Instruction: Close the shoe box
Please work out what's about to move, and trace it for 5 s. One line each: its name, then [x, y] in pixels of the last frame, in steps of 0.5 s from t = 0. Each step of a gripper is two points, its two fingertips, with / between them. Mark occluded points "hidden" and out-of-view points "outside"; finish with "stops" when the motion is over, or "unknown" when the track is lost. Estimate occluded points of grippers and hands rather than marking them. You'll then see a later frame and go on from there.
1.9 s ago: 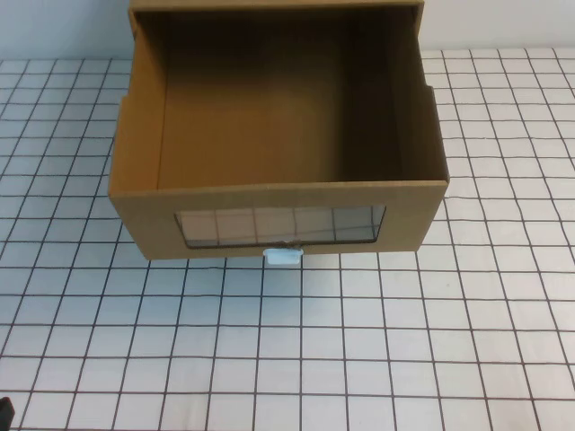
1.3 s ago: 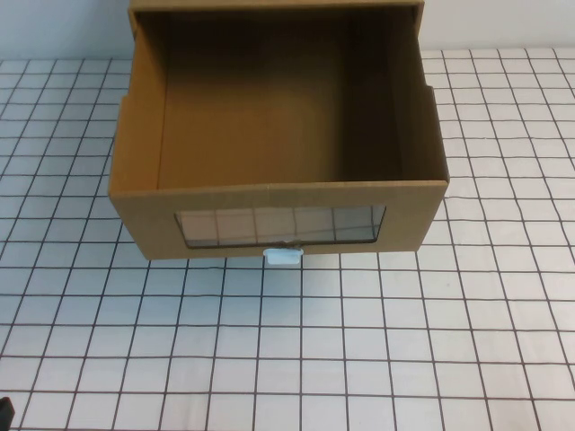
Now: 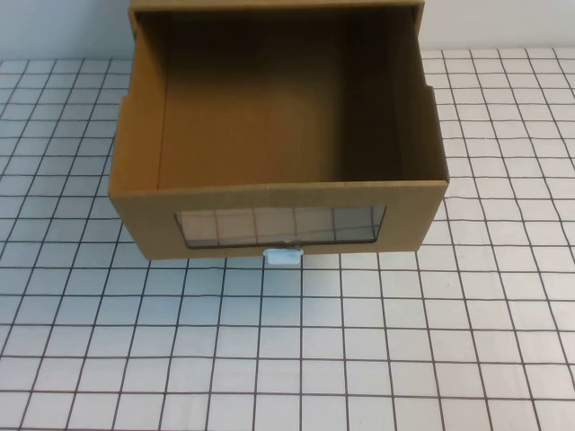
robot's left gripper: outside outside outside outside outside [8, 55]/[8, 55] outside outside outside outside outside
robot's right gripper: outside outside outside outside outside outside [515, 83]/[515, 83] [366, 134]/[366, 134] [228, 342]/[228, 342] [226, 348]/[226, 348] [233, 314]/[233, 314]

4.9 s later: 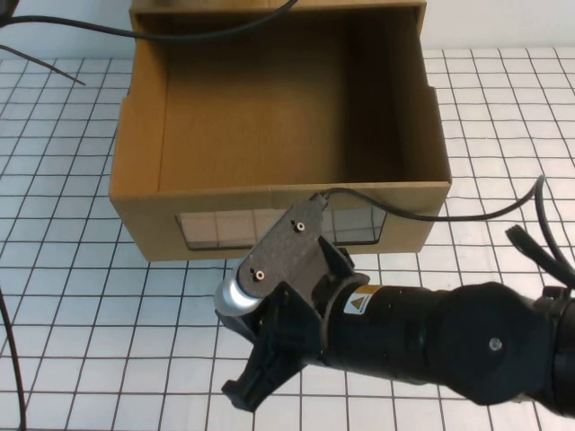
brown cardboard shoe box drawer: [279, 133] [285, 128] [283, 102] [282, 80] [282, 77] [281, 69] [280, 65] stops
robot's right gripper: [231, 321]/[231, 321] [230, 247]/[230, 247] [202, 180]/[202, 180] [202, 133]/[202, 133] [211, 139]/[211, 139] [224, 126]/[224, 126] [388, 5]/[388, 5] outside outside outside outside

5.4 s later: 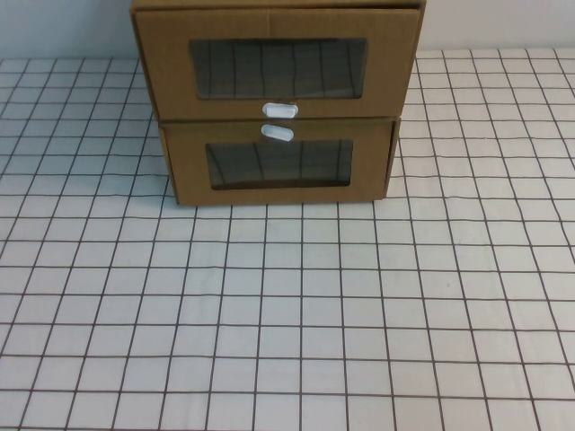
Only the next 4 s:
robot's left gripper: outside outside [3, 426]/[3, 426] outside stops

